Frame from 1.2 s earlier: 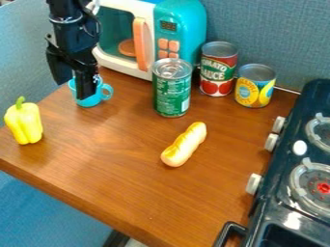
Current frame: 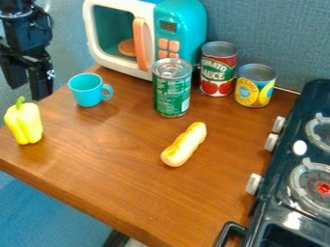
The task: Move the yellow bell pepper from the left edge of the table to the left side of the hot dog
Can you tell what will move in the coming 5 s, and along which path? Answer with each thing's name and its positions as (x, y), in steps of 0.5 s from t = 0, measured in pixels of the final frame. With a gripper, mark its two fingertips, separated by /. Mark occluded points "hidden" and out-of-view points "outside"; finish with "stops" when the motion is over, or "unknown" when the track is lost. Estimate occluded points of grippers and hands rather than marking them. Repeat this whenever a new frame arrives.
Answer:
yellow bell pepper: (24, 122) (24, 122) (24, 122) (24, 122) (36, 113) (51, 102) (65, 90) (104, 112) (126, 125) (126, 127) (125, 128)
black robot gripper: (18, 86)/(42, 98) (4, 86)/(29, 97) (2, 94)/(26, 105) (11, 102)/(25, 109) (25, 95)/(34, 100) (39, 84)/(47, 88) (54, 74)/(60, 77) (95, 95)/(100, 98) (116, 106)/(123, 112) (108, 102)/(121, 113) (100, 97)/(119, 113)

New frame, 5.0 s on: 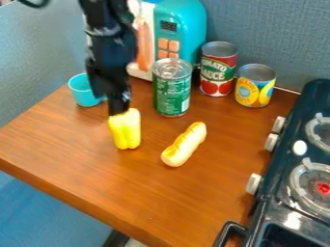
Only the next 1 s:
black robot gripper: (100, 97)/(119, 113) (47, 74)/(73, 89) (14, 70)/(43, 79)

